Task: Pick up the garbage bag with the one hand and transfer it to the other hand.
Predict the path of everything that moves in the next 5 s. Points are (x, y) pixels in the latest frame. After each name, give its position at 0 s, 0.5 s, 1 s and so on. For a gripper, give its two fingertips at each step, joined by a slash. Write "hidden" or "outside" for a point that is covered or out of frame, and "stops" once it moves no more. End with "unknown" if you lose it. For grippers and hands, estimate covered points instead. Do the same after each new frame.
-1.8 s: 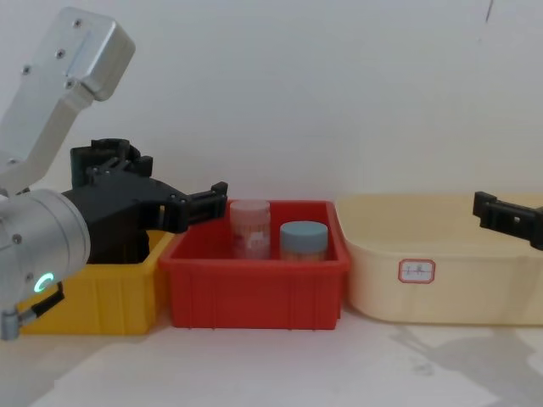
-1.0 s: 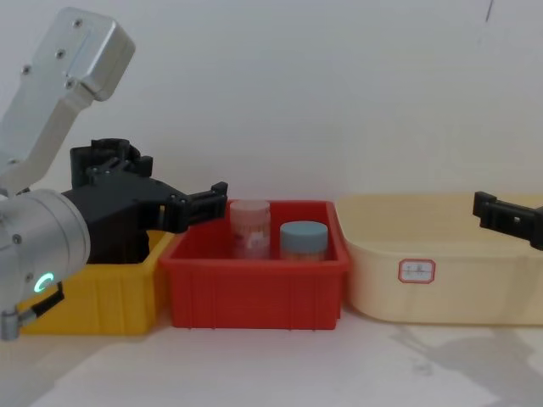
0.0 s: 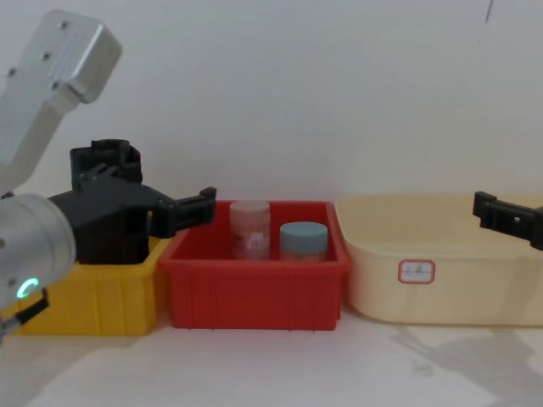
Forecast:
black garbage bag roll: (103, 231) (103, 231) (103, 231) (103, 231) (103, 231) (102, 231) (109, 208) (129, 152) (150, 96) (203, 67) (268, 72)
left gripper: (210, 206)/(132, 175) (152, 215)/(75, 190) (128, 199)/(51, 180) (128, 205)/(56, 185) (131, 208)/(64, 186) (133, 204)/(77, 185) (136, 179)/(91, 165) (156, 124)/(111, 113) (176, 69)/(132, 60) (230, 34)/(186, 28) (294, 37)/(251, 31)
right gripper: (478, 206)/(541, 188) (478, 206)/(541, 188) (478, 206)/(541, 188) (478, 206)/(541, 188) (478, 206)/(541, 188) (478, 206)/(541, 188) (478, 206)/(541, 188) (478, 206)/(541, 188) (478, 206)/(541, 188) (462, 189)/(536, 171) (409, 167)/(481, 144)

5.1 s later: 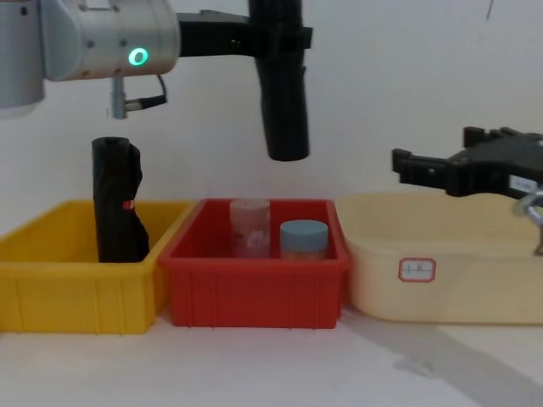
black garbage bag roll: (281, 74) (322, 75) (338, 76) (350, 78) (356, 83) (358, 82) (360, 81) (364, 78) (389, 75) (434, 86) (461, 118)
left gripper: (307, 39)/(265, 32) (351, 39)/(309, 33) (367, 40)/(324, 35) (378, 43)/(336, 38) (384, 48)/(342, 43) (384, 51)/(343, 46) (384, 54)/(344, 47) (387, 55)/(343, 47) (392, 56)/(339, 46) (380, 59)/(317, 45) (340, 61)/(276, 48)
right gripper: (397, 163)/(468, 138) (350, 150)/(417, 124) (345, 147)/(411, 120) (342, 147)/(406, 119) (342, 151)/(404, 125) (344, 144)/(396, 123) (346, 138)/(390, 121) (352, 135)/(394, 120) (368, 130)/(408, 120) (399, 133)/(438, 128) (426, 150)/(467, 144)

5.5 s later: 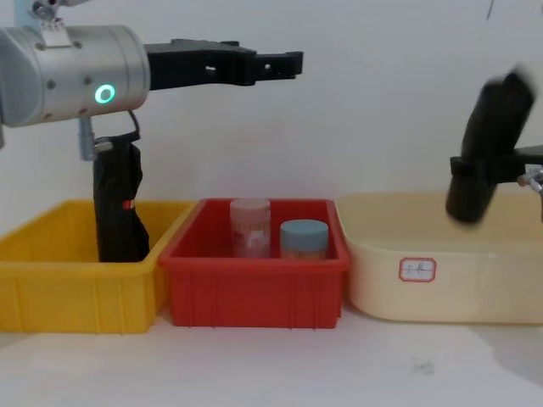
black garbage bag roll: (489, 149) (473, 220) stops
left gripper: (300, 64)/(235, 51) (271, 70)/(208, 58) (263, 73)/(199, 59) (261, 73)/(197, 59) (254, 76)/(190, 63) (226, 94)/(161, 82) (206, 110)/(140, 98) (200, 115)/(134, 103) stops
right gripper: (454, 167)/(496, 159) (445, 181)/(508, 160) (443, 181)/(507, 159) (417, 169)/(477, 143) (375, 154)/(432, 126) (331, 159)/(388, 134) (307, 174)/(362, 155) (286, 187)/(337, 171) (263, 203)/(315, 181) (260, 215)/(309, 191) (256, 227)/(304, 200)

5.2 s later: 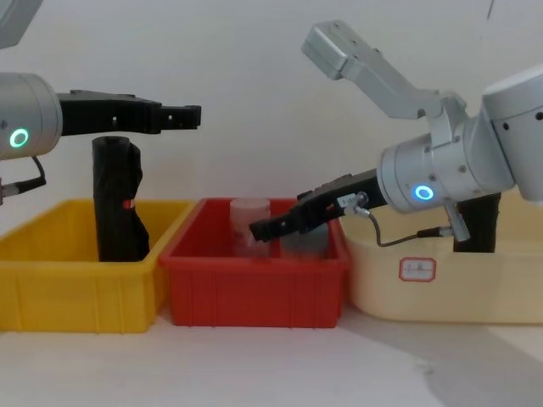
toothpick jar with blue lid: (304, 265) (304, 265) (304, 265) (304, 265) (305, 264) (307, 238) (307, 197) (342, 128) (409, 145) (388, 259) (387, 258)
right gripper: (255, 231)/(301, 204) (261, 239)/(305, 205) (268, 246)/(309, 206) (274, 249)/(313, 209) (279, 247)/(311, 214) (282, 219)/(312, 192) (285, 175)/(316, 151) (322, 101)/(359, 86) (393, 116)/(433, 105) (432, 142)/(490, 130) (399, 152)/(459, 142)

